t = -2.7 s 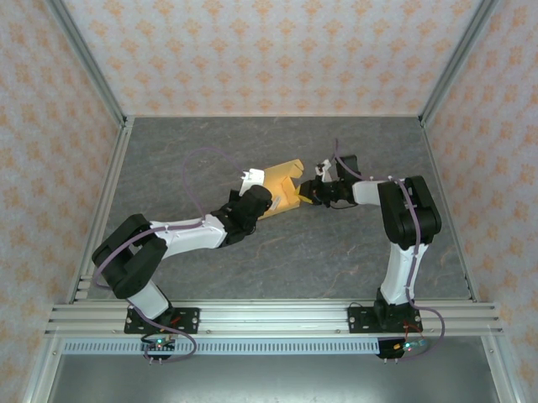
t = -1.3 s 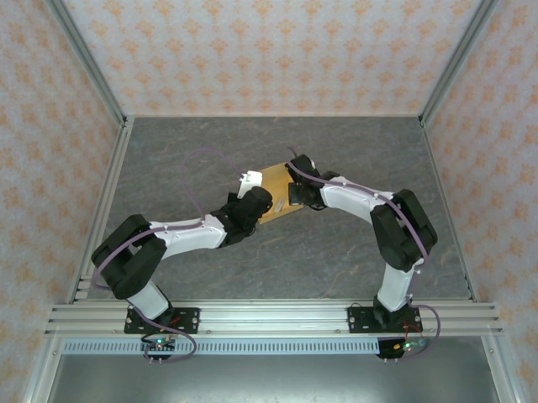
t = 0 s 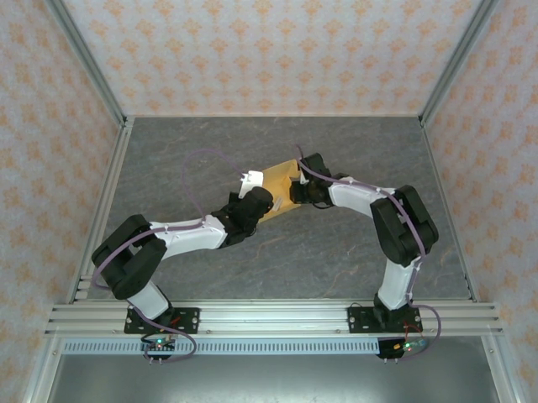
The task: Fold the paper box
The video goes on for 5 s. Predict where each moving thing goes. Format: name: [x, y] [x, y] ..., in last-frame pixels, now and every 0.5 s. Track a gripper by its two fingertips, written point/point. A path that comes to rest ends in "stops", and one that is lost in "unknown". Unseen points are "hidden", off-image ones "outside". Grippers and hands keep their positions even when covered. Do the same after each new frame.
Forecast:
robot's left gripper: [249, 188]/[249, 188] [249, 188]/[249, 188] [249, 190]/[249, 190] [250, 190]/[251, 190] [253, 191]/[253, 191] [253, 191]/[253, 191] [254, 189]/[254, 189] [256, 181]/[256, 181] [258, 182]/[258, 182] [254, 178]/[255, 178] [259, 185]/[259, 185]
robot's right gripper: [294, 194]/[298, 194] [296, 195]/[297, 195] [299, 192]/[299, 192] [299, 193]/[301, 192] [299, 192]/[306, 191] [296, 190]/[310, 190] [297, 182]/[314, 183] [303, 175]/[318, 171] [302, 168]/[308, 164] [300, 168]/[301, 168] [302, 175]/[303, 175]

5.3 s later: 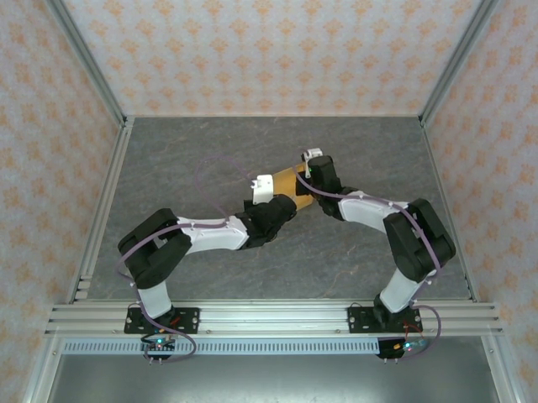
yellow paper box: [290, 191] [284, 189] [282, 194] [280, 200] [279, 202] [279, 202] [280, 202] [279, 202] [278, 202] [277, 202] [271, 200]
robot's left gripper: [260, 191]/[261, 191] [258, 184]/[258, 184] [255, 188]/[256, 188] [255, 198]/[256, 198] [241, 216]/[255, 214] [238, 214]/[256, 213] [221, 174]/[240, 172] [262, 186]/[278, 188] [263, 200]/[278, 203] [261, 203]/[275, 207] [253, 192]/[272, 196]
robot's right gripper: [302, 174]/[302, 174] [301, 174]/[301, 174] [300, 180]/[301, 180] [300, 186]/[301, 186] [305, 188]/[305, 188] [305, 188]/[305, 188] [304, 188]/[304, 188] [304, 190]/[305, 189] [303, 205]/[319, 202] [311, 203]/[328, 202] [292, 193]/[302, 196]

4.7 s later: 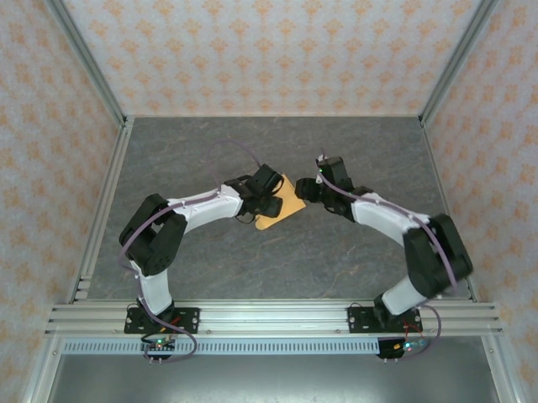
robot's left gripper: [260, 202]/[275, 206] [242, 175]/[261, 177] [241, 191]/[258, 194] [249, 199]/[263, 199] [251, 201]/[264, 200] [252, 203]/[263, 202] [257, 206]/[265, 204] [256, 206]/[264, 205] [257, 206]/[262, 204] stops
robot's right gripper: [299, 187]/[313, 189] [294, 191]/[308, 193] [284, 208]/[297, 214] [280, 205]/[285, 209] [287, 204]/[295, 211] [292, 209]/[293, 210] [295, 206]/[295, 206] [298, 210]/[299, 211] [298, 206]/[298, 206] [297, 201]/[298, 202] [297, 191]/[298, 192]

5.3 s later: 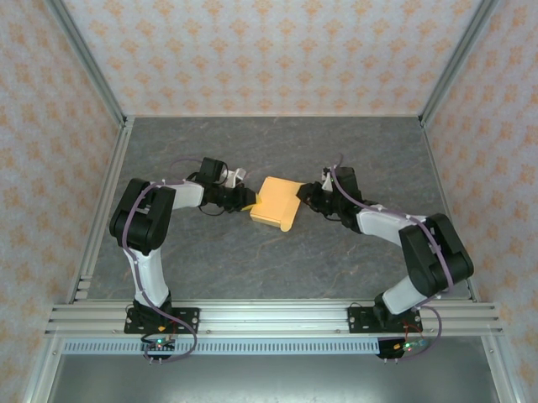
robot's left gripper: [256, 205]/[258, 204] [256, 204]/[257, 204] [255, 204]/[256, 203] [257, 205]/[257, 204] [259, 206]/[260, 205] [258, 210]/[260, 208] [258, 210]/[261, 208] [254, 209]/[263, 206] [230, 201]/[248, 201] [246, 207]/[272, 216] [255, 206]/[280, 216]
robot's right gripper: [297, 192]/[300, 195] [297, 196]/[303, 201] [295, 196]/[295, 197] [294, 196]/[294, 197] [294, 195]/[294, 195] [289, 187]/[289, 187] [283, 184]/[283, 184] [277, 184]/[277, 184] stops

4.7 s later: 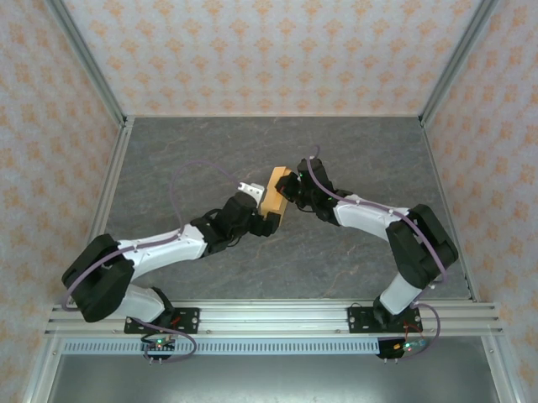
yellow paper box: [276, 196] [278, 196] [276, 189] [274, 181] [279, 191] [281, 200] [281, 205] stops
robot's left gripper: [250, 205]/[275, 214] [259, 208]/[278, 215] [266, 208]/[276, 212] [253, 193]/[261, 198] [257, 192]/[262, 200] [259, 196]/[261, 205] [258, 199]/[258, 208] stops
robot's right gripper: [278, 185]/[278, 185] [279, 184]/[279, 184] [282, 183]/[284, 185] [300, 170]/[310, 170] [315, 178]/[325, 172] [319, 193]/[327, 186] [319, 202]/[326, 195] [317, 206]/[323, 199] [316, 209]/[321, 201] [312, 212]/[317, 204] [311, 210]/[315, 204]

